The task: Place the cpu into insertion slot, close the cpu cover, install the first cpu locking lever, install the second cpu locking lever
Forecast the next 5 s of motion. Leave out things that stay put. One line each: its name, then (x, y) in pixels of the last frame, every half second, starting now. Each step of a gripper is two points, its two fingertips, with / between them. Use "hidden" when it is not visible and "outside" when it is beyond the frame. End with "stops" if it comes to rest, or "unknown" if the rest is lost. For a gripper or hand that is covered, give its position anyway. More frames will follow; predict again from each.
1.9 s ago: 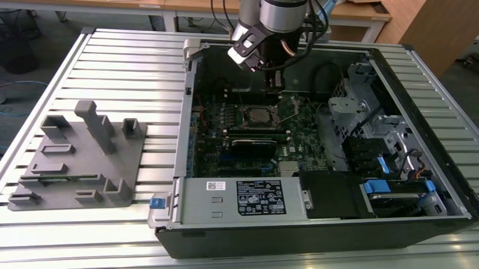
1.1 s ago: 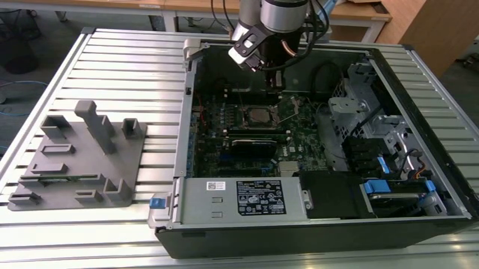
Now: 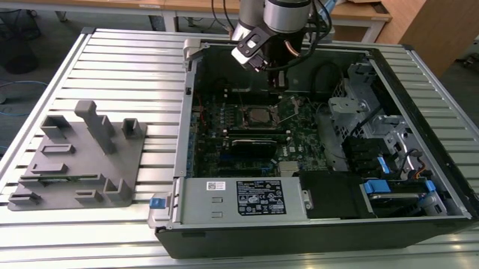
gripper: (270, 107)/(270, 106) (275, 107)/(275, 107) (281, 107)/(281, 107) (286, 107)/(286, 107) (292, 107)/(292, 107) (297, 107)/(297, 107) (300, 107)/(300, 107) (304, 107)/(304, 107) stops

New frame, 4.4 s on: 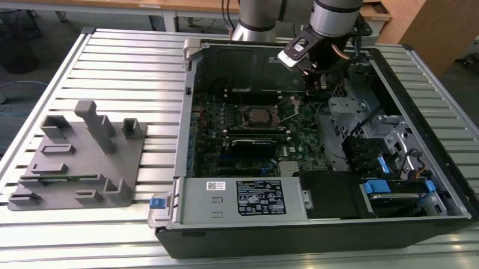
gripper: (305, 107)/(305, 107) (305, 107)/(305, 107) (304, 108)/(304, 108) (303, 111)/(303, 111) (302, 113)/(302, 113) (302, 113)/(302, 113) (301, 113)/(301, 113) (298, 114)/(298, 114) (294, 115)/(294, 115) stops

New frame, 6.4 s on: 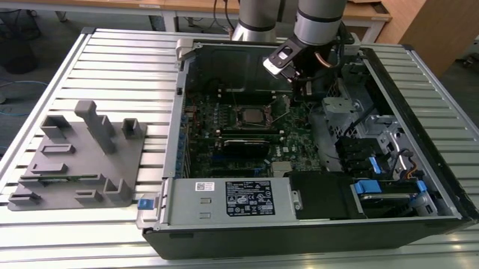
metal CPU locking lever: (282, 111) (280, 109) (278, 108) (275, 107) (273, 106) (272, 105) stops
gripper: (294, 113)/(293, 113) (293, 112)/(293, 112) (290, 112)/(290, 112) (284, 113)/(284, 113) (279, 113)/(279, 113) (277, 114)/(277, 114) (277, 114)/(277, 114) (277, 114)/(277, 114) (276, 114)/(276, 114) stops

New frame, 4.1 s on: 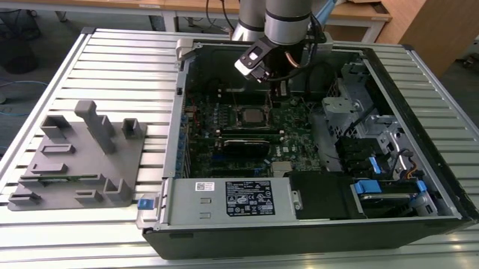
metal CPU locking lever: (269, 105) (269, 105) (268, 105) (267, 105) (267, 105) (266, 105) (265, 105) (264, 105) (262, 106) (259, 107) (256, 108)
gripper: (275, 114)/(275, 114) (272, 115)/(272, 115) (272, 115)/(272, 115) (272, 115)/(272, 115) (271, 115)/(271, 115) (269, 115)/(269, 115) (266, 116)/(266, 116) (265, 116)/(265, 116) (263, 116)/(263, 116) (258, 117)/(258, 117) (251, 118)/(251, 118)

